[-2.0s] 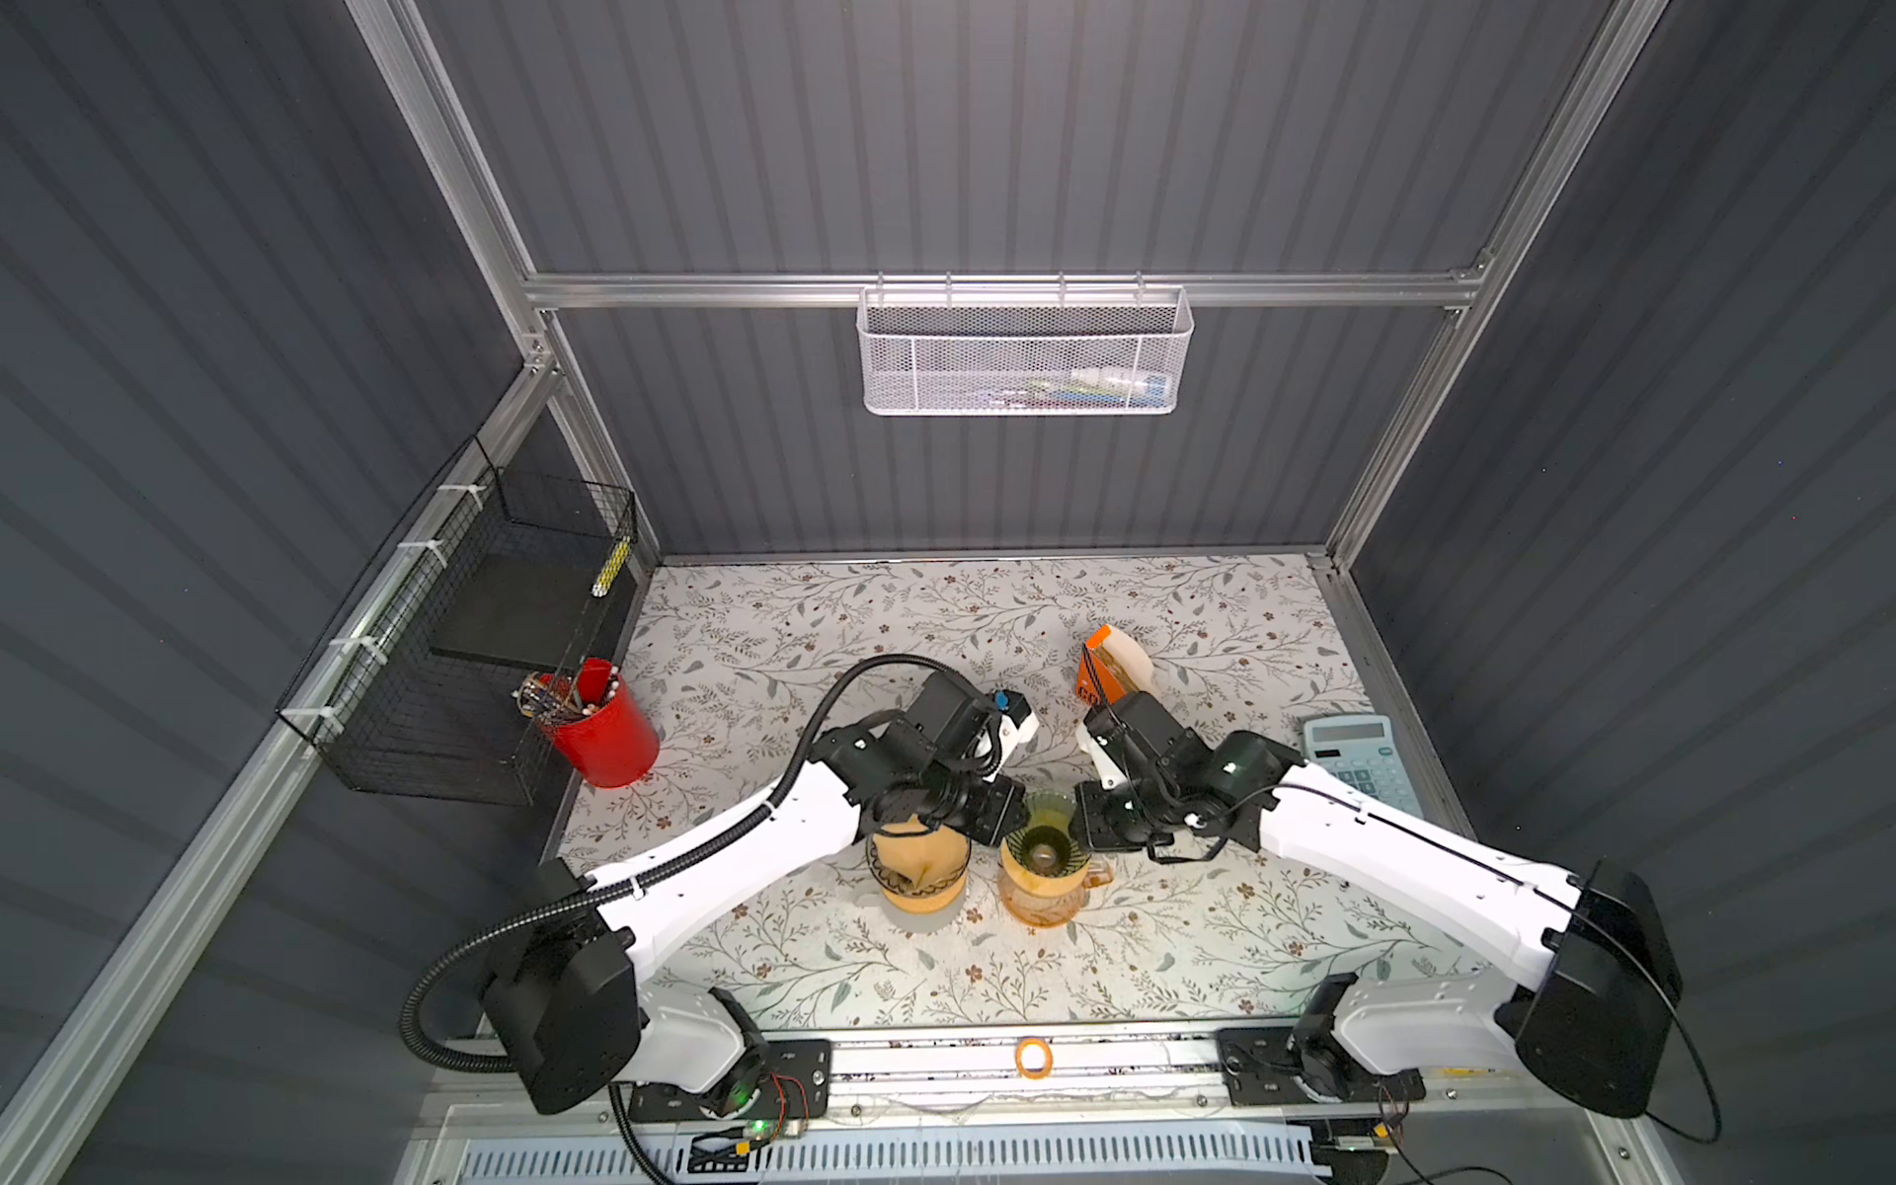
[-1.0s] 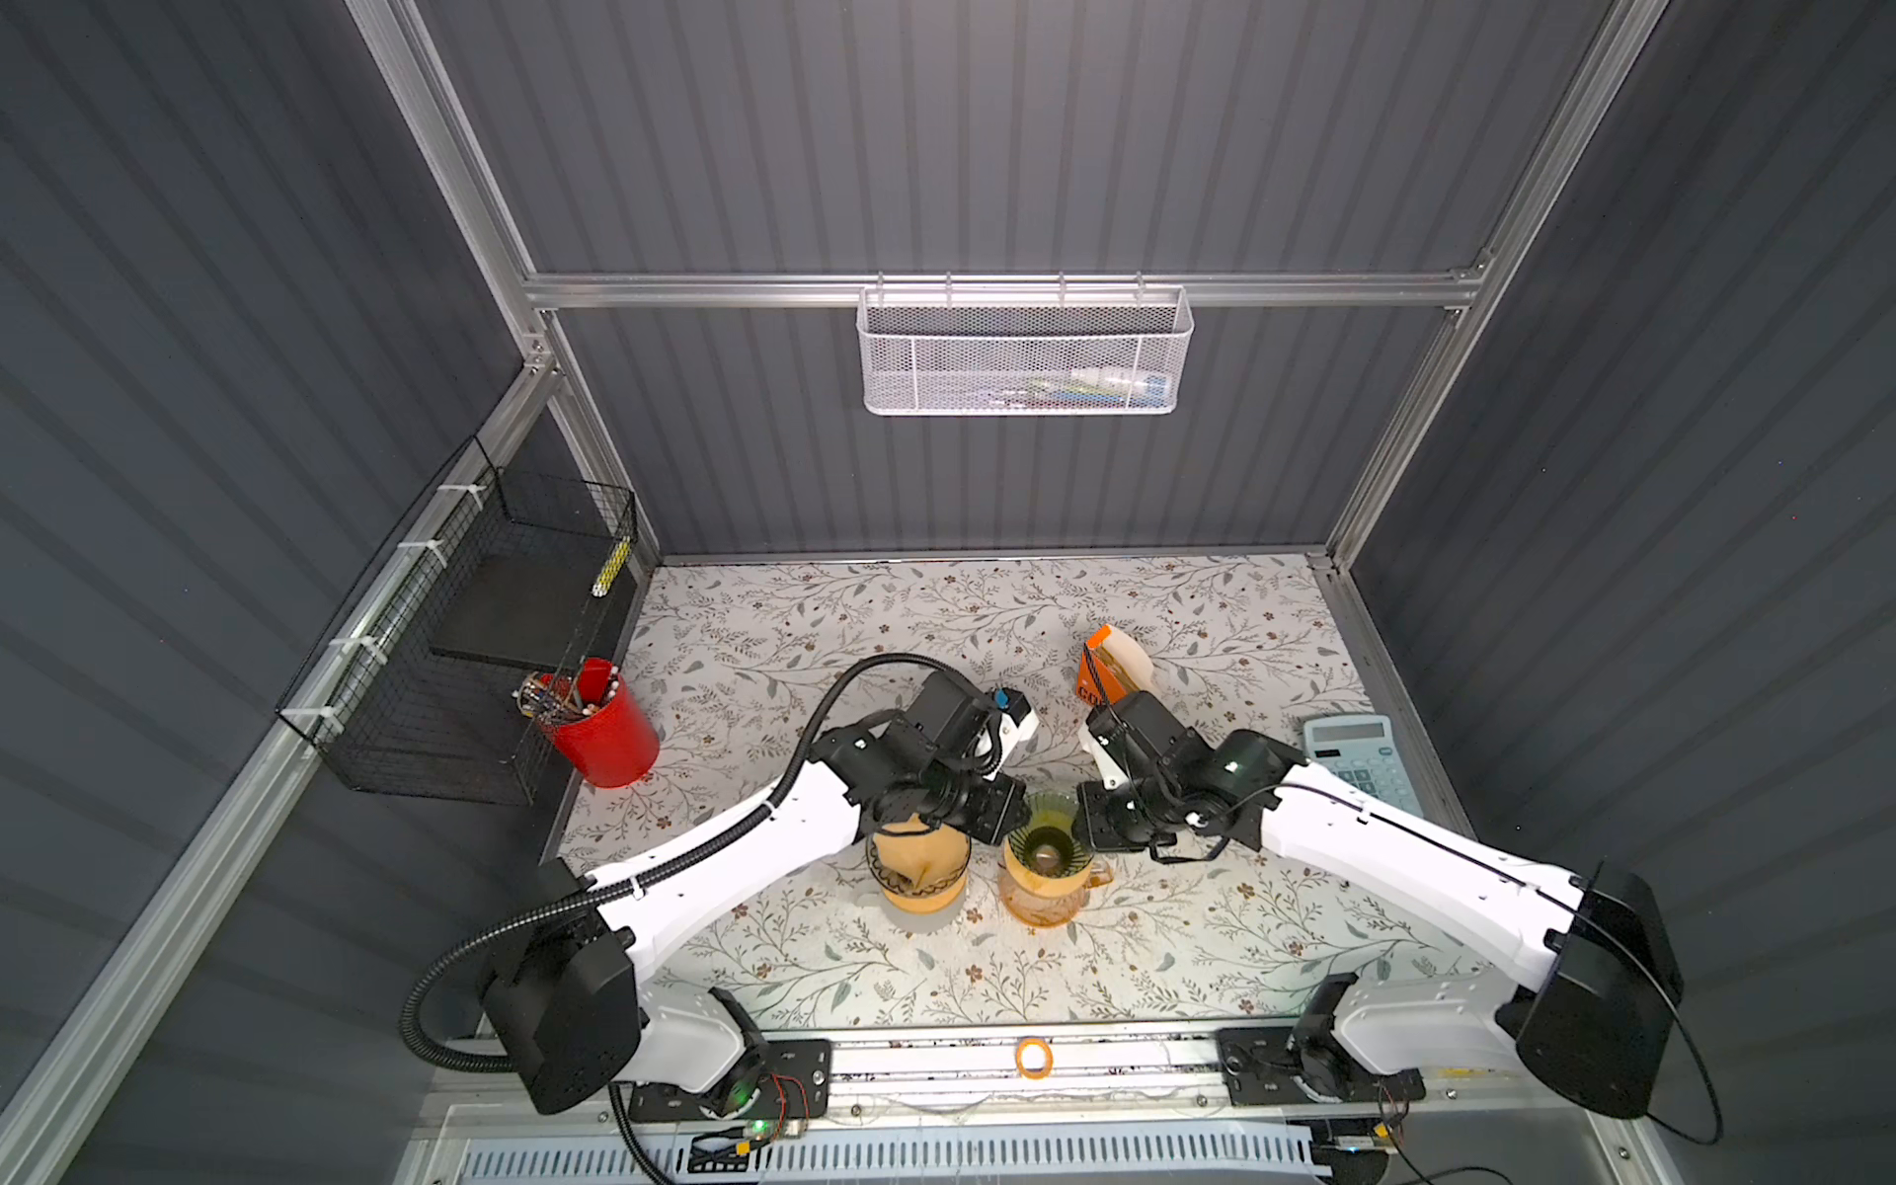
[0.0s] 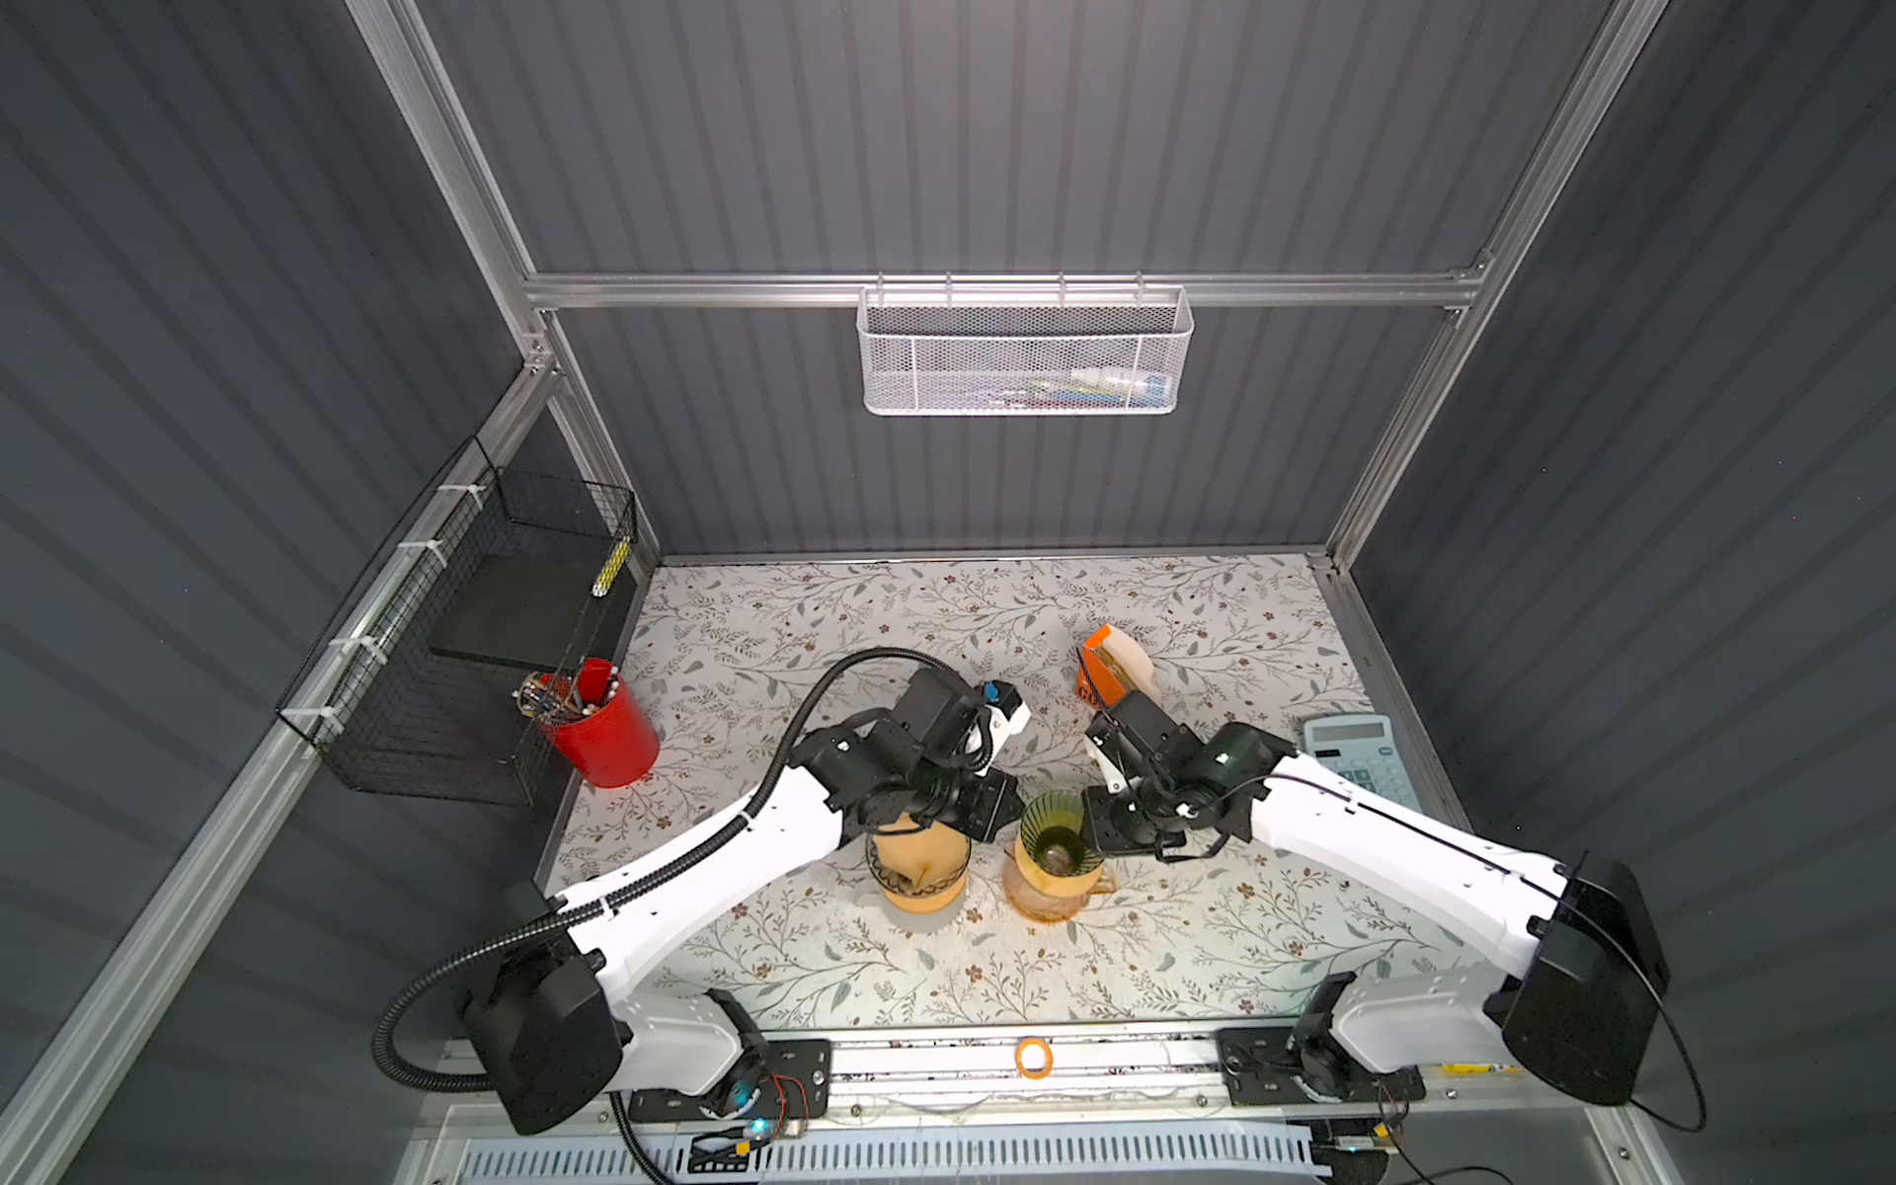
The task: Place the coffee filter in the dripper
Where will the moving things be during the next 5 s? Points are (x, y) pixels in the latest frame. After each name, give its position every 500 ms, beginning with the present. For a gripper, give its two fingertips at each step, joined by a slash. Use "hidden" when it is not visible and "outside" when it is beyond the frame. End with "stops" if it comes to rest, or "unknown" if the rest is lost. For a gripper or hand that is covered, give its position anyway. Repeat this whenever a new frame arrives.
robot's left gripper: (1015, 806)/(1020, 808) (1014, 805)/(1019, 807) (1014, 805)/(1019, 807) (1010, 791)/(1015, 793) (998, 757)/(1004, 758) stops
robot's right gripper: (1082, 839)/(1099, 838) (1087, 838)/(1112, 836) (1086, 807)/(1116, 804) (1126, 771)/(1156, 770) (1176, 754)/(1199, 759) (1164, 727)/(1178, 730) (1152, 717)/(1165, 720) stops

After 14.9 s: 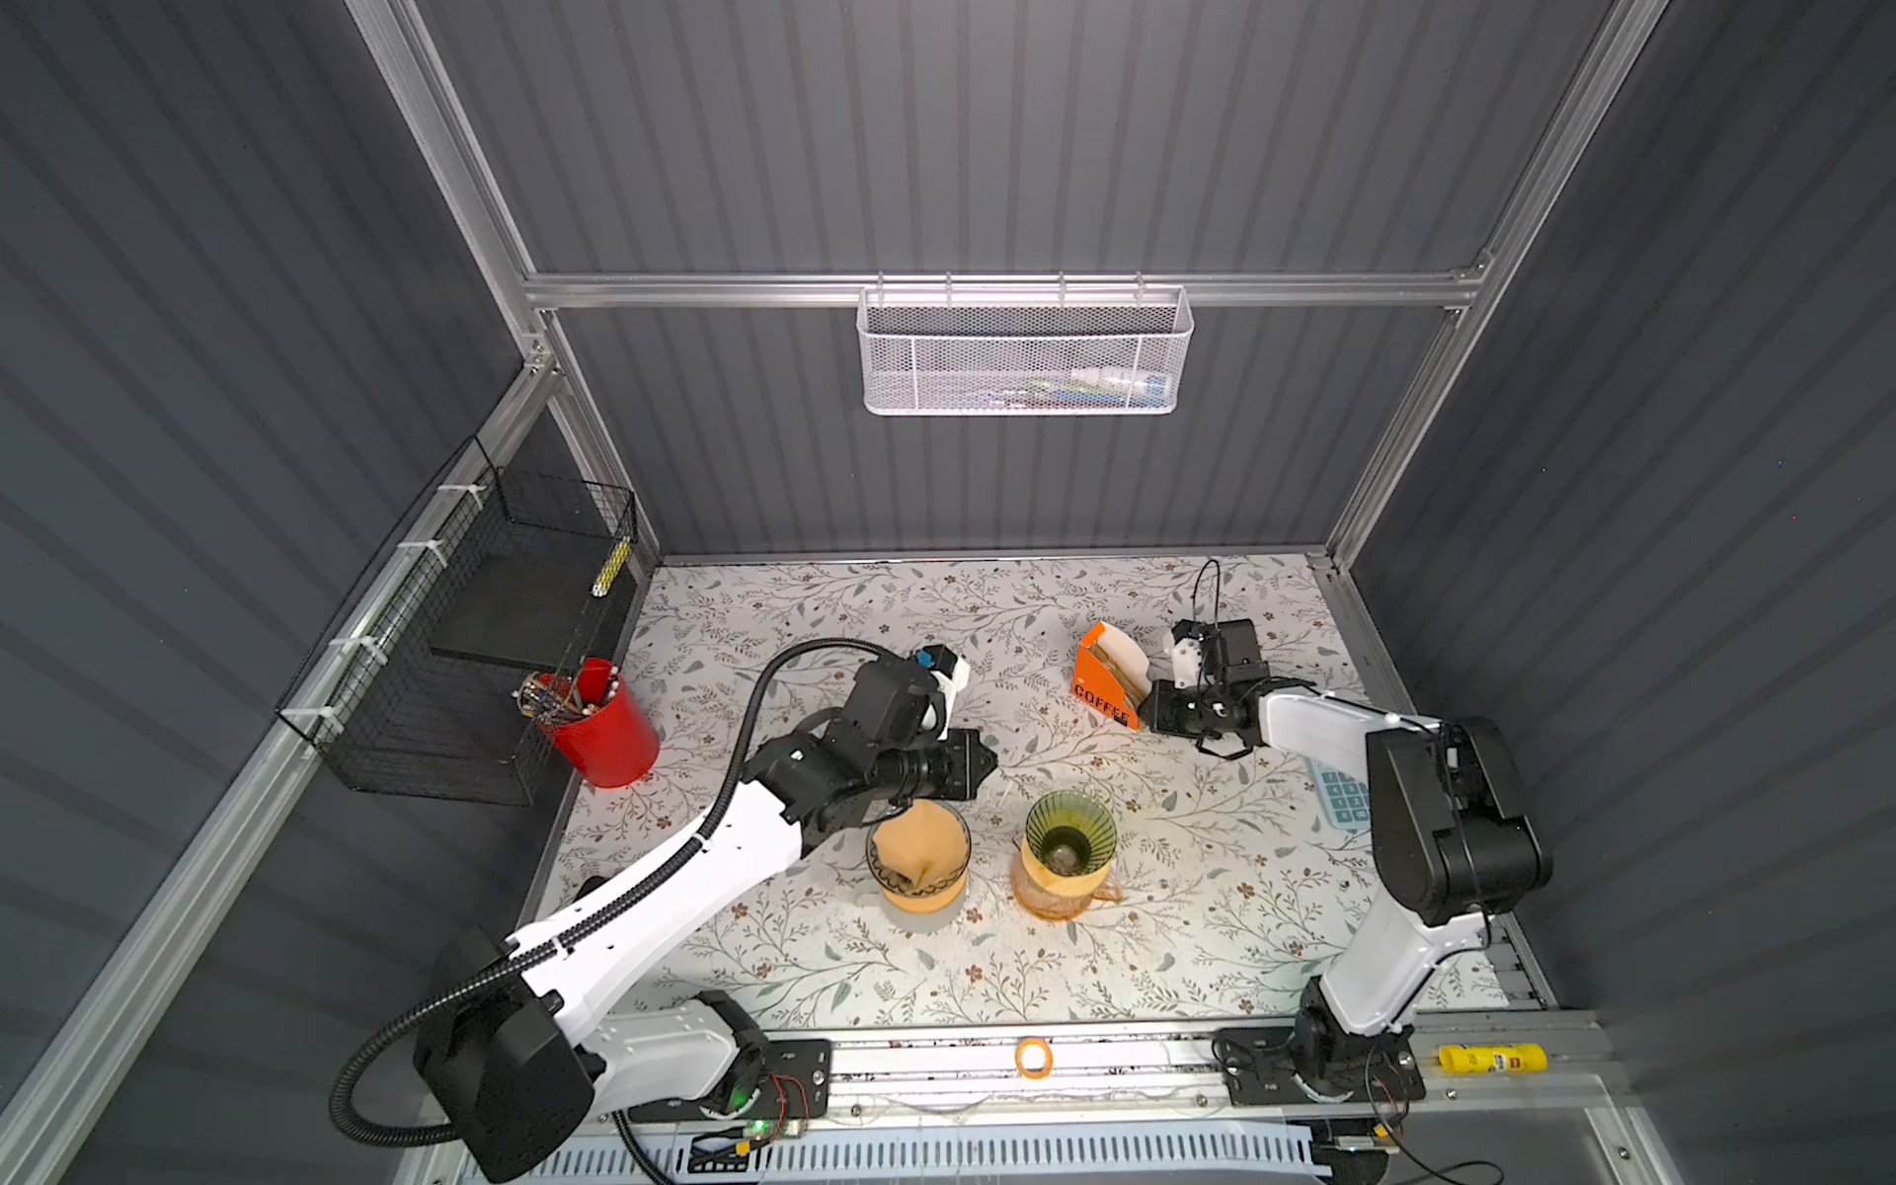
brown paper coffee filter: (1126, 684) (1126, 684) (1126, 684) (1133, 694) (1140, 704) (1147, 714) (1162, 766) (1178, 819) (1192, 851) stops
robot's right gripper: (1138, 711)/(1147, 712) (1141, 712)/(1144, 712) (1143, 714)/(1143, 714) (1152, 711)/(1152, 711) (1161, 724)/(1161, 724) (1174, 741)/(1174, 741) (1185, 751)/(1185, 751) (1155, 802)/(1185, 805) (1158, 851)/(1197, 851) stops

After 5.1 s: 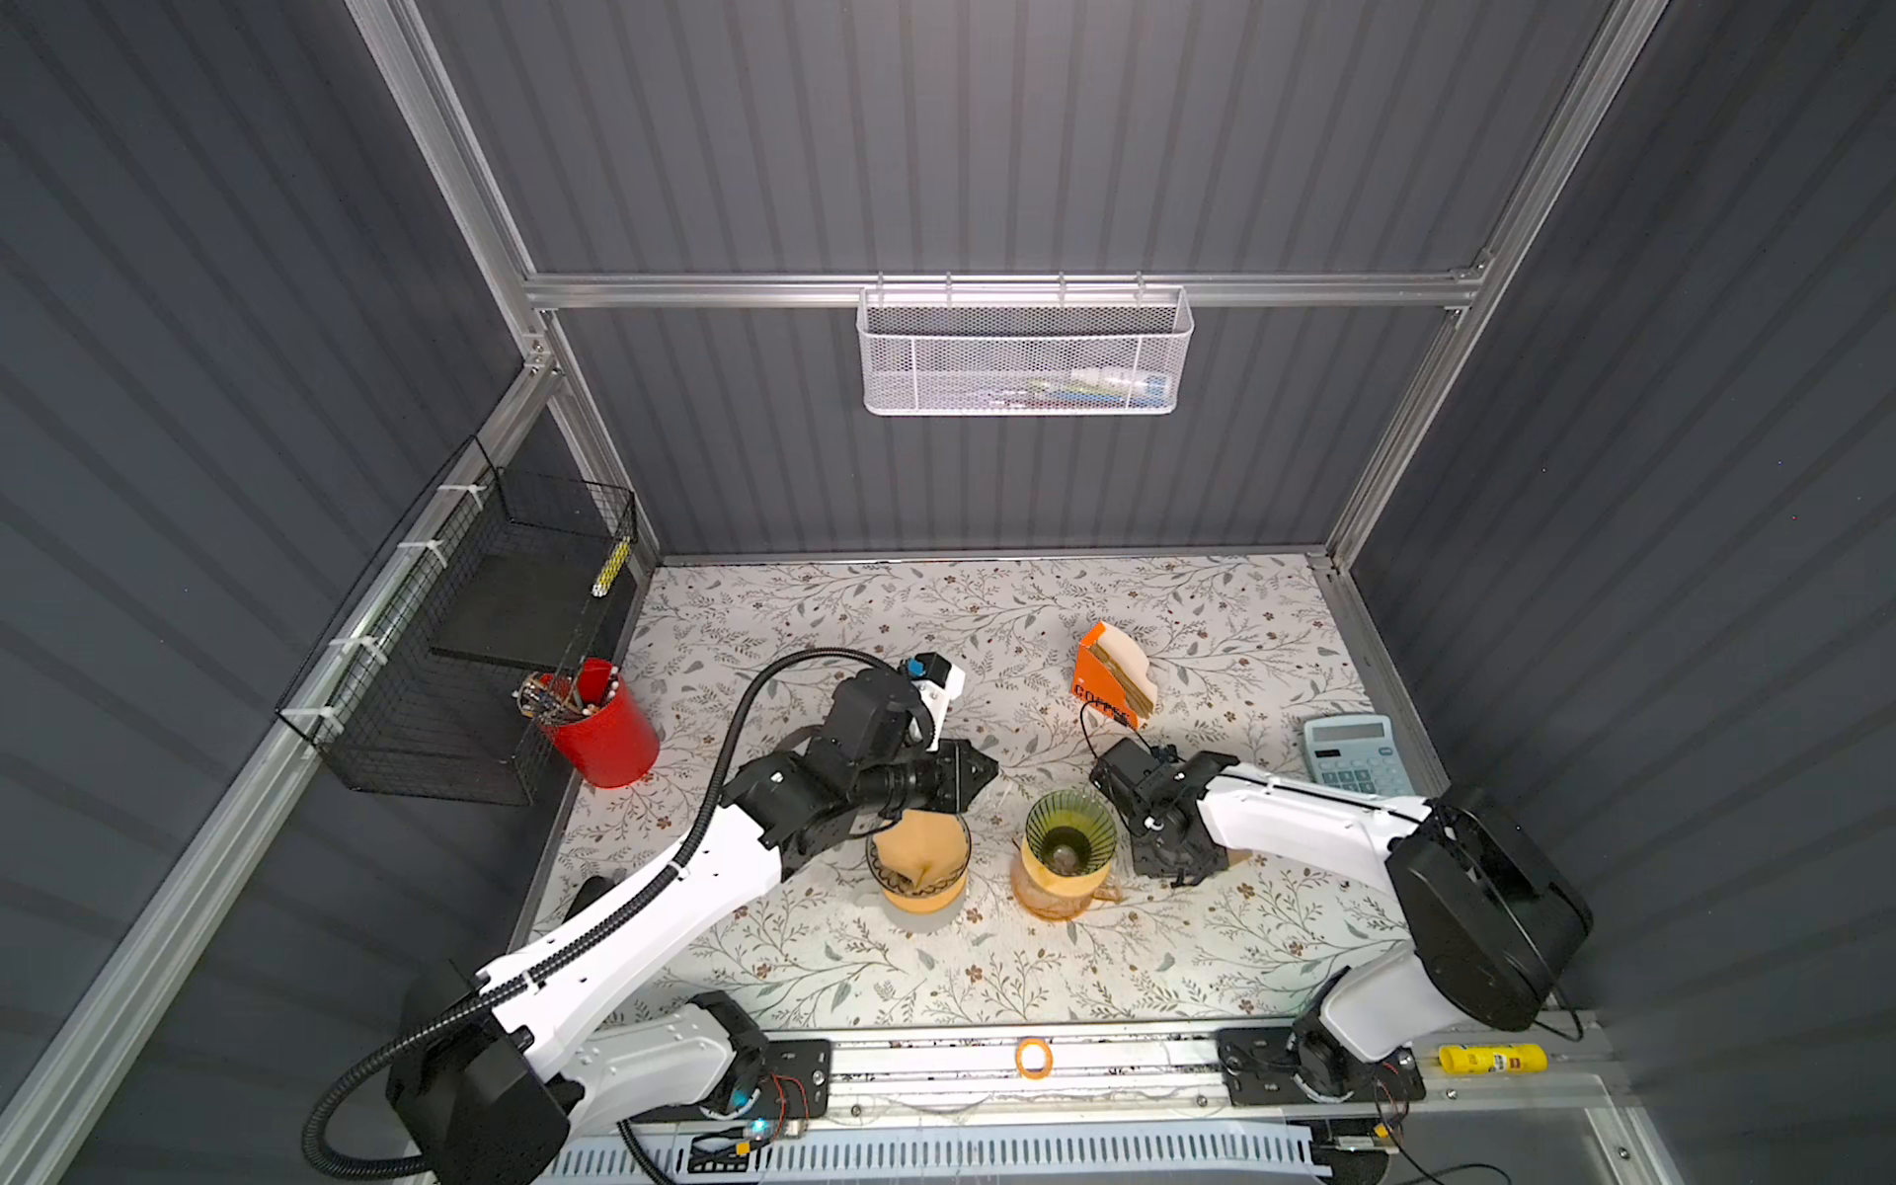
brown paper coffee filter: (1206, 844) (1206, 844) (1202, 841) (1158, 790) (1158, 728) (1130, 720) (1063, 765) (1052, 809) (1059, 816) stops
robot's left gripper: (986, 765)/(994, 766) (985, 767)/(993, 768) (984, 766)/(991, 767) (984, 768)/(991, 768) (987, 773)/(995, 773) (983, 775)/(991, 776) (980, 771)/(988, 772) (976, 771)/(984, 772) (1008, 789)/(1016, 791) (1031, 816)/(1039, 818) (1036, 825)/(1044, 827)
robot's right gripper: (1166, 857)/(1189, 855) (1177, 859)/(1188, 858) (1183, 859)/(1183, 859) (1192, 814)/(1192, 814) (1195, 744)/(1195, 744) (1149, 743)/(1149, 743) (1094, 786)/(1094, 786) (1080, 827)/(1080, 827) (1082, 843)/(1082, 843) (1086, 835)/(1086, 835) (1089, 836)/(1095, 835)

